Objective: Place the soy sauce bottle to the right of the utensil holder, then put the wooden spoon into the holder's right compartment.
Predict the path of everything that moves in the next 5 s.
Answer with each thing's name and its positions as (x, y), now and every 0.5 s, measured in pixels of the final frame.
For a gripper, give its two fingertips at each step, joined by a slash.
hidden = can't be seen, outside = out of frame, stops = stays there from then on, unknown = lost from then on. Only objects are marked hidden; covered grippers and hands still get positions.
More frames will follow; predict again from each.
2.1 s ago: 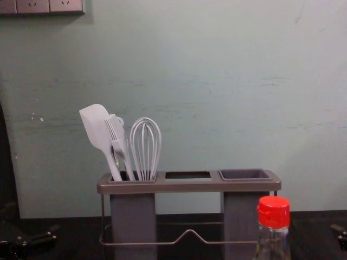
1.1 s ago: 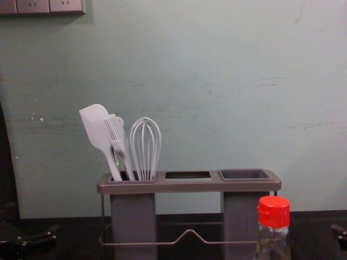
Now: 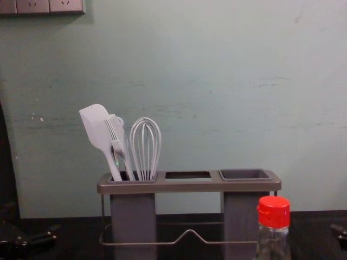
soy sauce bottle with red cap: (273, 238) (273, 238) (273, 238) (273, 238) (273, 238) (273, 238) (273, 238) (273, 238) (273, 238) (274, 237) (290, 230)
robot's right gripper: (336, 232)/outside outside outside outside (324, 253)/(336, 216) (279, 235)/(297, 205) (250, 231)/(271, 202) (241, 230)/(262, 200) (243, 226)/(260, 202) (249, 219)/(257, 208) (255, 205)/(263, 194)

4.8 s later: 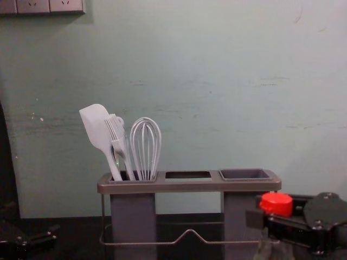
soy sauce bottle with red cap: (275, 236) (313, 221) (346, 256) (334, 218) (315, 206) (304, 208) (301, 211) (300, 214) (296, 216) stops
robot's right gripper: (249, 217)/(258, 206) (283, 185)/(291, 175) outside (323, 161)/(334, 156) (298, 162)/(309, 157) (287, 163)/(298, 159) (283, 168)/(294, 163) (283, 170)/(294, 166) (279, 171)/(296, 164) (274, 174)/(303, 162) (277, 164)/(306, 152)

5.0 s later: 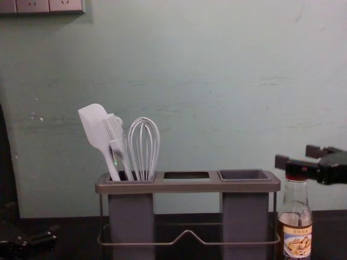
robot's right gripper: (277, 164)/(306, 152) (285, 117)/(316, 106) (277, 92)/(309, 79) (230, 137)/(260, 118) (190, 236)/(227, 211) outside outside outside outside outside outside

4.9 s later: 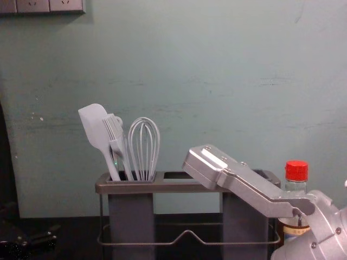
wooden spoon: hidden hidden hidden (183, 258) (190, 228) (202, 173) (224, 97) (230, 85) (233, 89) (232, 100) (236, 117)
robot's right gripper: outside outside outside outside (152, 233)/(187, 212) (160, 122)/(197, 108) (192, 25)/(228, 19) (200, 9)/(235, 0) (203, 35)/(237, 25) (203, 54)/(235, 44) (204, 72)/(236, 62)

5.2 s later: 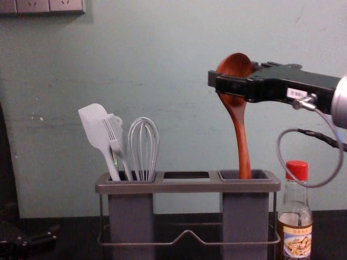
wooden spoon: (240, 125) (246, 139) (247, 156) (244, 167) (242, 174) (240, 179) (240, 180) (243, 181) (255, 183) (260, 184) (259, 184)
robot's right gripper: (211, 78)/(244, 67) (227, 91)/(260, 81) (226, 112)/(258, 101) (225, 125)/(257, 114) (222, 131)/(254, 119) (221, 139)/(253, 128) (222, 139)/(253, 127) (219, 140)/(256, 126) (218, 136)/(256, 122) (226, 106)/(266, 93) (237, 76)/(280, 65)

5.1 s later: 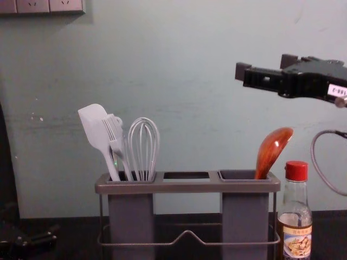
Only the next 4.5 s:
robot's right gripper: (240, 71)/(283, 61) (237, 72)/(280, 62) (278, 40)/(332, 30) outside outside outside outside stops

